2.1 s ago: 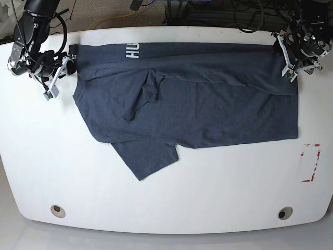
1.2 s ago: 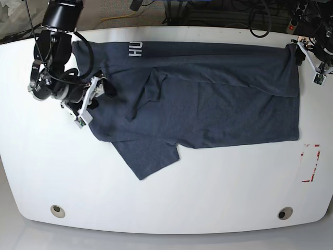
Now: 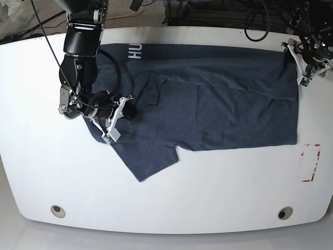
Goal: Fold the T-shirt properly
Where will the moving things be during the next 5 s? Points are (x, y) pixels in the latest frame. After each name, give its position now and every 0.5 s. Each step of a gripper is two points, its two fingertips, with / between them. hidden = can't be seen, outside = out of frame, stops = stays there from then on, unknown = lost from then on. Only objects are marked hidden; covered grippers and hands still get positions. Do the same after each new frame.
navy T-shirt: (182, 101) (179, 106) (179, 106) (178, 106) (178, 106) (178, 105) (175, 102) (172, 101) (173, 101) (172, 100) (171, 99)
robot's left gripper: (304, 69)/(288, 61) (299, 71)/(283, 63) (299, 71)/(283, 63) (300, 71)/(283, 63) (309, 76)/(291, 71) (304, 67)/(290, 63) (313, 66)/(308, 64) (313, 69)/(295, 60) (290, 54)/(273, 44) (292, 52)/(285, 48) (298, 56)/(294, 53)
robot's right gripper: (134, 114)/(133, 114) (127, 131)/(126, 131) (128, 133)/(116, 136) (94, 109)/(74, 115) (80, 70)/(60, 75) (76, 67)/(67, 69) (69, 67)/(67, 67) (66, 67)/(64, 68) (70, 68)/(68, 68) (70, 68)/(68, 68) (69, 64)/(67, 64)

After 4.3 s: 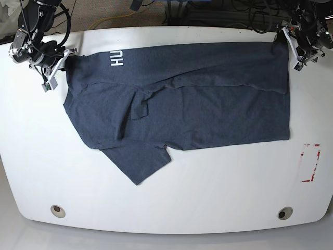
navy T-shirt: (173, 101) (171, 99) (170, 98) (169, 97) (168, 96) (168, 95) (168, 91) (169, 87) (171, 84) stops
robot's left gripper: (294, 51)/(277, 41) (293, 53)/(289, 50) (305, 59)/(299, 55) (303, 53)/(299, 50) (307, 62)/(296, 53) (297, 85)/(284, 78) (295, 72)/(283, 65) (294, 60)/(282, 54) (305, 69)/(291, 64) (306, 74)/(292, 68) (307, 74)/(293, 68)
robot's right gripper: (70, 68)/(68, 68) (70, 68)/(68, 68) (67, 61)/(65, 62) (65, 54)/(63, 55) (69, 54)/(50, 61) (74, 78)/(53, 83) (93, 85)/(74, 90) (93, 70)/(74, 76) (88, 97)/(68, 105) (84, 128)/(68, 131) (102, 136)/(88, 137)

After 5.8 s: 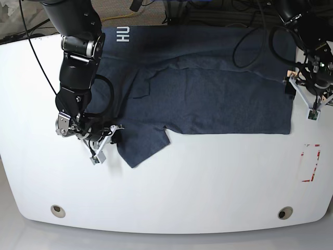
navy T-shirt: (173, 84) (173, 84) (173, 84) (173, 84) (175, 100) (174, 105) (172, 99) (170, 93) (167, 92) (163, 93) (162, 93)
robot's left gripper: (318, 105)/(294, 100) (314, 122)/(293, 125) (297, 129)/(276, 130) (287, 136)/(280, 137) (290, 150)/(290, 150) (289, 146)/(288, 146) (285, 112)/(284, 112) (293, 97)/(273, 91) (295, 113)/(275, 105) (282, 97)/(266, 88) (291, 109)/(269, 102)
robot's right gripper: (119, 138)/(117, 139) (119, 138)/(117, 138) (119, 138)/(117, 138) (119, 138)/(117, 138) (105, 154)/(104, 154) (84, 154)/(84, 154) (79, 120)/(78, 121) (85, 87)/(69, 93) (88, 106)/(69, 111) (101, 97)/(86, 100) (93, 101)/(78, 103)

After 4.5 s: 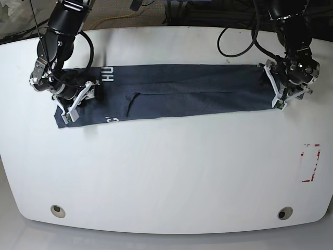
navy T-shirt: (163, 93) (162, 93) (161, 94) (160, 94) (159, 93) (157, 95) (149, 96) (140, 98) (135, 98) stops
robot's left gripper: (282, 97)/(266, 88) (291, 109)/(269, 102) (282, 95)/(262, 93) (270, 99)/(254, 99) (259, 93)/(257, 93) (236, 106)/(233, 105) (196, 116)/(193, 115) (180, 118)/(171, 112) (149, 123)/(138, 108) (188, 127)/(176, 111) (205, 115)/(204, 114)
robot's right gripper: (101, 97)/(86, 100) (93, 101)/(78, 103) (93, 100)/(78, 102) (93, 100)/(78, 102) (95, 100)/(80, 102) (97, 100)/(81, 103) (98, 101)/(83, 103) (98, 101)/(83, 103) (98, 101)/(83, 103) (97, 105)/(81, 108) (61, 117)/(44, 108)

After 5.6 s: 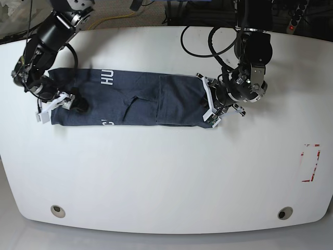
navy T-shirt: (133, 98) (132, 99) (132, 108) (138, 111) (144, 111) (148, 111) (150, 111) stops
robot's left gripper: (203, 109)/(202, 108) (201, 108)/(200, 107) (178, 108)/(177, 107) (175, 107)/(174, 106) (175, 107)/(174, 106) (175, 107)/(174, 106) (181, 111)/(180, 110) (205, 122)/(203, 122) (238, 130)/(237, 129) (178, 115)/(177, 114) (174, 103)/(173, 101)
robot's right gripper: (82, 110)/(67, 103) (79, 106)/(78, 106) (80, 128)/(78, 129) (122, 126)/(121, 126) (146, 123)/(144, 124) (159, 119)/(141, 129) (164, 120)/(143, 135) (166, 95)/(146, 111) (190, 93)/(171, 111) (134, 141)/(123, 146) (131, 132)/(124, 134)

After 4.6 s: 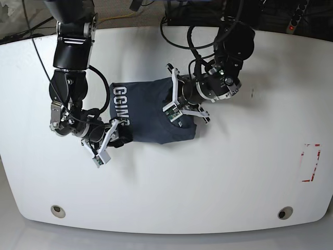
navy T-shirt: (153, 110) (152, 111) (151, 113) (166, 100) (222, 93) (221, 97) (221, 101) (301, 98) (332, 97) stops
robot's left gripper: (169, 110)/(168, 109) (178, 107)/(177, 106) (200, 118)/(198, 117) (217, 127)/(204, 118) (215, 131)/(201, 122) (235, 123)/(216, 120) (237, 103)/(217, 102) (315, 110)/(298, 106) outside/(328, 105) outside/(316, 127) (275, 127)/(254, 122)
robot's right gripper: (129, 142)/(121, 145) (129, 134)/(123, 137) (111, 142)/(103, 145) (123, 108)/(115, 112) (181, 84)/(174, 91) (169, 94)/(162, 100) (166, 93)/(159, 100) (162, 93)/(155, 100) (164, 95)/(157, 102) (143, 114)/(135, 120) (111, 135)/(102, 139)

